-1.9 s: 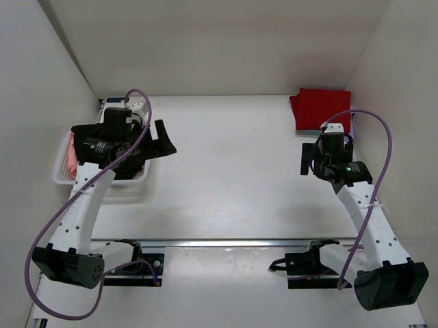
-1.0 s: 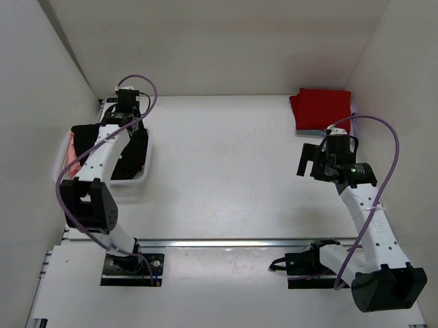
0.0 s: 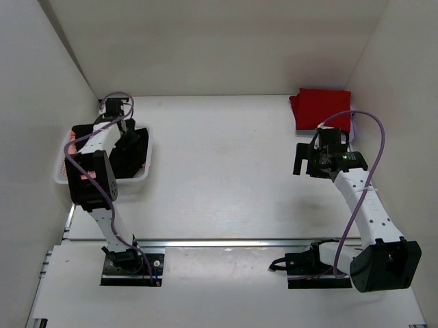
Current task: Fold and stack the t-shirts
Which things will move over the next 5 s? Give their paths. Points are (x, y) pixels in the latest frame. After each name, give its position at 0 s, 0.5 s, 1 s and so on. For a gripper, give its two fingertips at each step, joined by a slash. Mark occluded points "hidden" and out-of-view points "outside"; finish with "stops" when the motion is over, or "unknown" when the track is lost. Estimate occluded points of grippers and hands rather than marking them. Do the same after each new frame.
black t-shirt: (111, 150) (159, 140) (191, 142) (254, 117) (257, 159) (241, 170) (240, 171) (240, 171) (239, 158) (238, 108) (240, 136)
robot's left gripper: (134, 145)/(134, 145) (176, 73)/(176, 73) (222, 110)/(222, 110) (254, 57)/(254, 57) (193, 119)/(194, 115) (186, 152)/(192, 146) (186, 180)/(193, 176) (196, 199)/(206, 196) (206, 167)/(206, 167) (168, 78)/(168, 78) (174, 86)/(174, 86)
robot's right gripper: (296, 171)/(324, 175) (296, 164)/(323, 168) (295, 166)/(322, 172) (300, 168)/(327, 176) (295, 168)/(321, 174) (288, 178)/(315, 181) (293, 185)/(318, 190) (287, 192)/(309, 195) (297, 163)/(299, 163) (315, 106)/(317, 106) (311, 107)/(313, 107)

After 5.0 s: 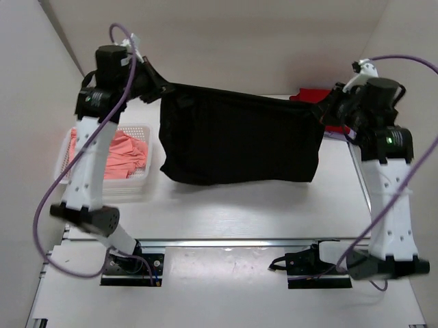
black t-shirt: (240, 137) (243, 106) (227, 142) (226, 138) (226, 138) (225, 137) (227, 92) (226, 100) (239, 141) (222, 92) (232, 136)
robot's left gripper: (174, 85)/(174, 85) (169, 70)/(169, 70) (180, 188)/(185, 183) (178, 188)/(187, 181) (175, 196)/(186, 191) (183, 190)/(183, 190) (146, 59)/(146, 59) (114, 36)/(114, 36) (166, 72)/(166, 72) (150, 42)/(150, 42) (178, 162)/(178, 162)
robot's right gripper: (311, 106)/(313, 107) (316, 80)/(318, 81) (290, 177)/(309, 185) (292, 176)/(311, 184) (286, 163)/(305, 170) (288, 166)/(289, 166) (306, 71)/(308, 71) (347, 72)/(349, 72) (307, 78)/(308, 79) (312, 62)/(314, 63) (295, 160)/(296, 160)

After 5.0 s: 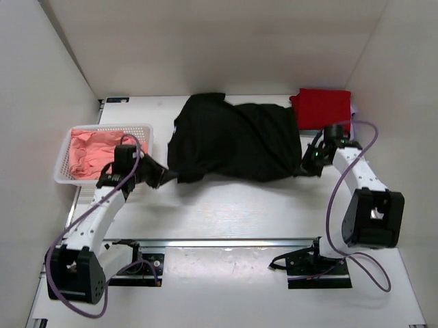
black t-shirt: (233, 140) (229, 163) (227, 169) (226, 165) (226, 164) (225, 163) (223, 179) (228, 194) stops
robot's left gripper: (177, 174)/(177, 174) (175, 201)/(175, 201) (167, 185)/(167, 185) (164, 165)/(164, 165) (166, 152)/(170, 146) (191, 166)/(193, 164) (185, 196)/(187, 195) (189, 165)/(190, 163) (185, 146)/(191, 142) (171, 143)/(180, 141) (184, 151)/(184, 151)
robot's right gripper: (293, 173)/(295, 174) (292, 219)/(294, 220) (294, 197)/(295, 198) (293, 184)/(294, 185) (291, 165)/(299, 170) (272, 167)/(282, 170) (270, 186)/(280, 188) (278, 189)/(288, 193) (278, 169)/(289, 173) (283, 157)/(293, 161) (288, 152)/(300, 157)

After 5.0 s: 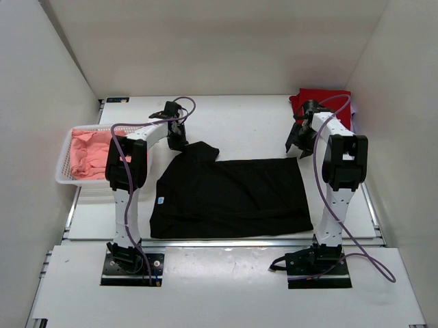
black t-shirt: (229, 197) (229, 197) (229, 197) (229, 196) (235, 195) (236, 199) (237, 205) (237, 208) (237, 208) (240, 205) (239, 186)
robot's left gripper: (185, 151)/(185, 151) (185, 151)/(185, 151) (186, 152)/(186, 152) (184, 152)/(184, 152) (179, 147)/(179, 147) (180, 163)/(180, 163) (172, 190)/(172, 190) (168, 206)/(168, 206) (177, 195)/(177, 194) (189, 204)/(189, 204) (216, 136)/(216, 136)
robot's right gripper: (288, 152)/(300, 157) (287, 155)/(299, 159) (289, 161)/(300, 165) (292, 163)/(294, 163) (302, 161)/(303, 161) (304, 174)/(305, 174) (306, 185)/(308, 186) (309, 198)/(311, 199) (306, 177)/(308, 178) (291, 192)/(292, 192) (270, 200)/(272, 201)

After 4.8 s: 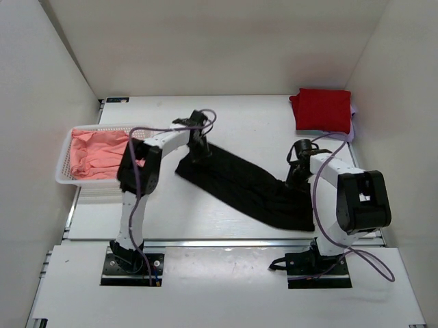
black t-shirt: (246, 189) (229, 181) (215, 174) (216, 174) (216, 174) (216, 174) (216, 177) (216, 176) (212, 165) (211, 158) (211, 157)
robot's left gripper: (207, 166)/(207, 166) (212, 132)/(212, 132) (211, 121)/(211, 121) (205, 142)/(214, 139) (187, 230)/(194, 226) (190, 229)/(197, 224) (196, 227)/(196, 227) (190, 240)/(190, 240) (191, 181)/(191, 181) (188, 161)/(188, 161) (190, 143)/(192, 139)
robot's right gripper: (285, 194)/(287, 195) (246, 207)/(247, 207) (228, 207)/(229, 208) (240, 175)/(254, 176) (254, 228)/(267, 232) (241, 226)/(253, 231) (239, 237)/(241, 237) (244, 245)/(245, 245) (237, 191)/(238, 192) (235, 164)/(237, 165) (242, 144)/(248, 147)

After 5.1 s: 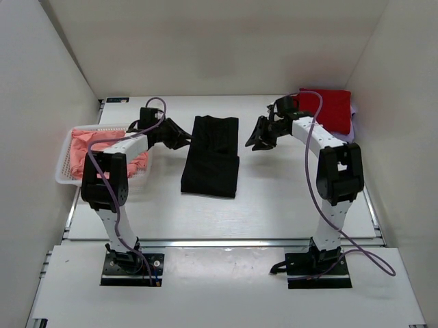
black t-shirt: (211, 157) (211, 157) (211, 157) (213, 156) (211, 161) (207, 179) (204, 190) (205, 194) (206, 192) (206, 181) (205, 167)
robot's left gripper: (190, 143)/(193, 138) (181, 176)/(188, 168) (176, 193)/(186, 186) (186, 185)/(187, 184) (189, 186)/(189, 186) (187, 222)/(187, 222) (184, 230)/(184, 230) (182, 231)/(182, 231) (180, 229)/(180, 229) (181, 200)/(181, 200) (176, 151)/(179, 148)
robot's right gripper: (245, 146)/(251, 149) (232, 195)/(243, 200) (231, 195)/(241, 201) (233, 196)/(236, 198) (238, 191)/(239, 191) (249, 232)/(251, 233) (243, 230)/(252, 235) (225, 232)/(234, 235) (231, 232)/(232, 233) (231, 192)/(232, 192) (221, 134)/(226, 136)

